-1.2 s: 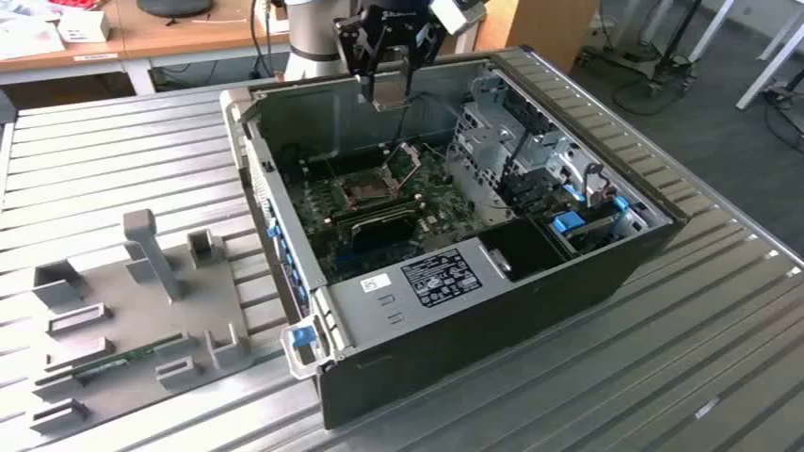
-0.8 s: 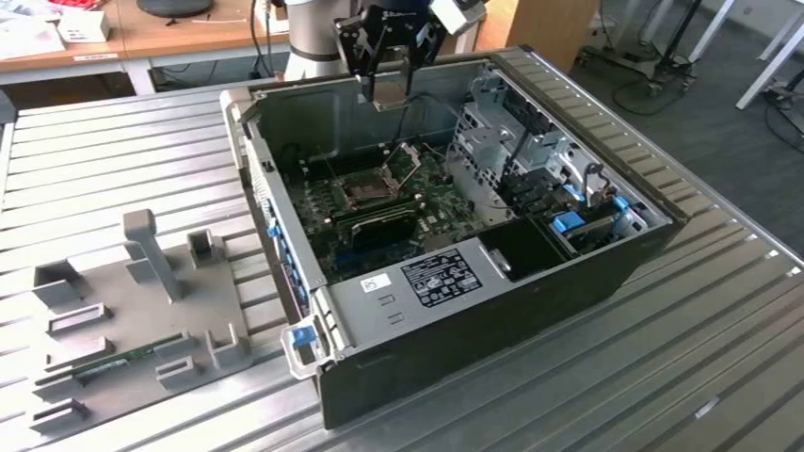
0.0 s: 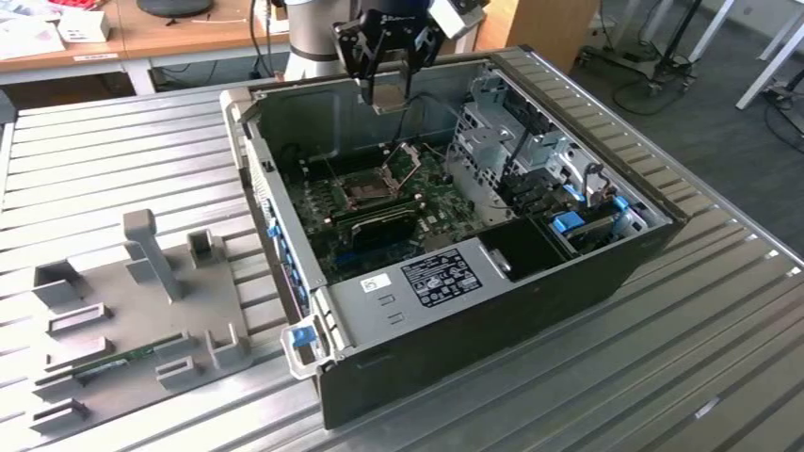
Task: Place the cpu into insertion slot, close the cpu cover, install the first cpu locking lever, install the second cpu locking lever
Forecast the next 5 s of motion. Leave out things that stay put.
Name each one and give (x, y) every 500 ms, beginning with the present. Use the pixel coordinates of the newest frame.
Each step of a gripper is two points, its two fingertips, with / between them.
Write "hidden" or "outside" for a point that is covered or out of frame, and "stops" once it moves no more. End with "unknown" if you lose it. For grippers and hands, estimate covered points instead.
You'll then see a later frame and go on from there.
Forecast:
square silver CPU: (388, 99) (387, 100) (386, 102) (385, 103) (385, 104) (384, 105) (383, 106) (382, 109) (382, 111) stops
black two-finger gripper: (369, 104)/(407, 99) (368, 105)/(406, 100) (368, 107)/(405, 101) (367, 108)/(404, 102) (366, 109)/(403, 103) (365, 110)/(402, 104) (364, 111)/(401, 105) (364, 114)/(400, 108) (363, 116)/(399, 110) stops

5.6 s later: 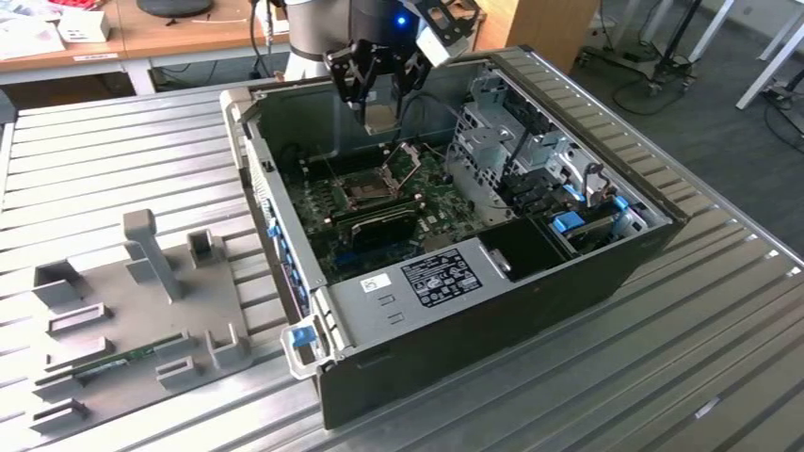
square silver CPU: (379, 119) (379, 119) (380, 121) (380, 124) (381, 127) (380, 130) (380, 132) (379, 134) stops
black two-finger gripper: (362, 124)/(398, 118) (362, 125)/(398, 119) (362, 127)/(398, 120) (363, 129)/(399, 123) (363, 132)/(400, 126) (363, 135)/(399, 128) (362, 137)/(398, 131) (362, 139)/(397, 133) stops

